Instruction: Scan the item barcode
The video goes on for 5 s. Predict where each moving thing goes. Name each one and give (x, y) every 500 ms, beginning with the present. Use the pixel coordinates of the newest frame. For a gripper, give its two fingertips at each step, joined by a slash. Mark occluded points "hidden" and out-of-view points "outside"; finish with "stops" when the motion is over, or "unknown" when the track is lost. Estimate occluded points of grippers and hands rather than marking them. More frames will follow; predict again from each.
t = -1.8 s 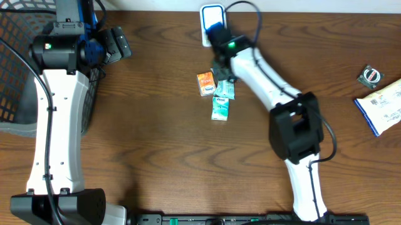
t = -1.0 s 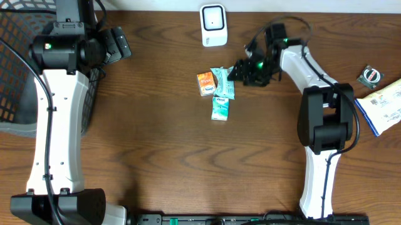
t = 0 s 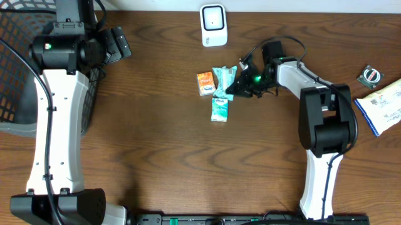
light teal wipes pouch: (224, 83) (219, 66) (214, 50) (214, 41) (236, 58) (258, 75) hidden hidden (254, 85) (250, 93) (242, 95)
robot's right gripper: (229, 91)/(229, 91) (220, 51)/(220, 51) (211, 47)/(211, 47) (230, 53)/(230, 53) (270, 70)/(270, 70) (257, 88)/(264, 80) (240, 82)/(251, 75) (265, 61)/(277, 56) (255, 79)/(264, 76) (253, 94)/(258, 93) (236, 91)/(236, 91)

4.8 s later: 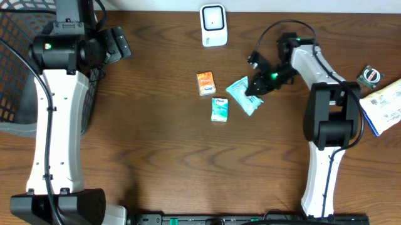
light teal wipes pouch: (244, 96) (238, 95) (231, 94) (225, 94) (225, 94) (221, 74) (215, 30) (215, 10) (214, 14) (259, 15) (320, 43)
robot's right gripper: (246, 93)/(246, 93) (227, 82)/(227, 82) (231, 61)/(240, 58) (219, 86)/(230, 83) (222, 98)/(229, 96) (222, 80)/(222, 80) (212, 25)/(213, 25) (215, 9)/(216, 9) (215, 23)/(216, 23) (248, 14)/(249, 14) (349, 53)/(349, 53)

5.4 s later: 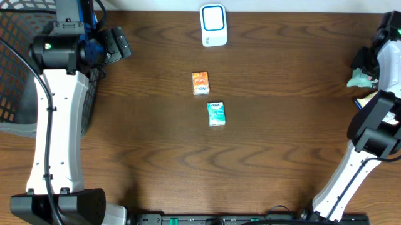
orange tissue pack: (200, 83) (200, 83) (200, 83) (200, 83) (200, 83) (201, 83) (203, 84) (221, 77) (234, 81) (245, 88) (246, 89)
robot's right gripper: (358, 68)/(377, 76) (339, 60)/(358, 71) (308, 32)/(320, 41) (229, 52)/(245, 54) (195, 73)/(211, 73) (199, 80)/(211, 81) (206, 85)/(206, 85) (228, 80)/(228, 80) (232, 69)/(232, 69) (250, 89)/(254, 90) (254, 72)/(255, 72)

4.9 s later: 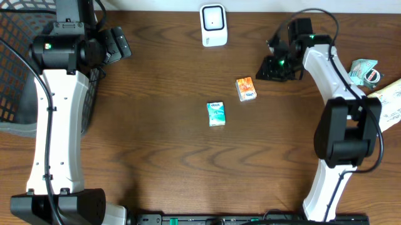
robot's right gripper: (257, 75)/(262, 76) (236, 88)/(236, 88) (243, 100)/(243, 100) (244, 97)/(244, 97) (222, 92)/(223, 92) (209, 98)/(209, 98) (208, 99)/(208, 99) (231, 98)/(231, 98) (250, 101)/(250, 101) (276, 95)/(276, 95) (265, 71)/(265, 71)

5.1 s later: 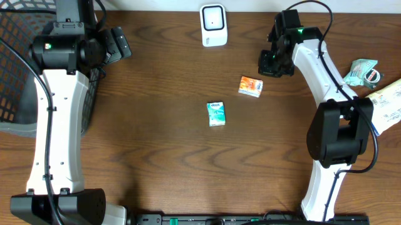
orange tissue pack: (251, 86) (251, 86) (251, 86) (252, 89) (259, 97) (262, 99) (262, 99) (262, 99) (262, 99) (257, 98) (245, 88)
robot's right gripper: (264, 73)/(264, 73) (244, 79)/(244, 79) (243, 59)/(244, 59) (242, 75)/(243, 76) (247, 103)/(248, 103) (256, 109)/(256, 109) (273, 80)/(289, 81) (267, 86)/(280, 89) (257, 96)/(269, 100) (259, 101)/(259, 101) (243, 86)/(243, 86)

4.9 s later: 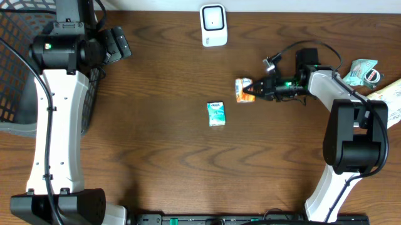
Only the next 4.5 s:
orange tissue pack: (245, 91) (244, 77) (249, 70) (245, 71) (241, 73) (237, 74) (238, 72) (250, 39) (252, 5) hidden
robot's right gripper: (244, 90)/(244, 90) (244, 77)/(244, 77) (248, 70)/(248, 70) (248, 69)/(248, 69) (248, 69)/(248, 69) (236, 73)/(236, 73) (235, 74)/(235, 74) (252, 35)/(252, 35) (250, 1)/(250, 1) outside

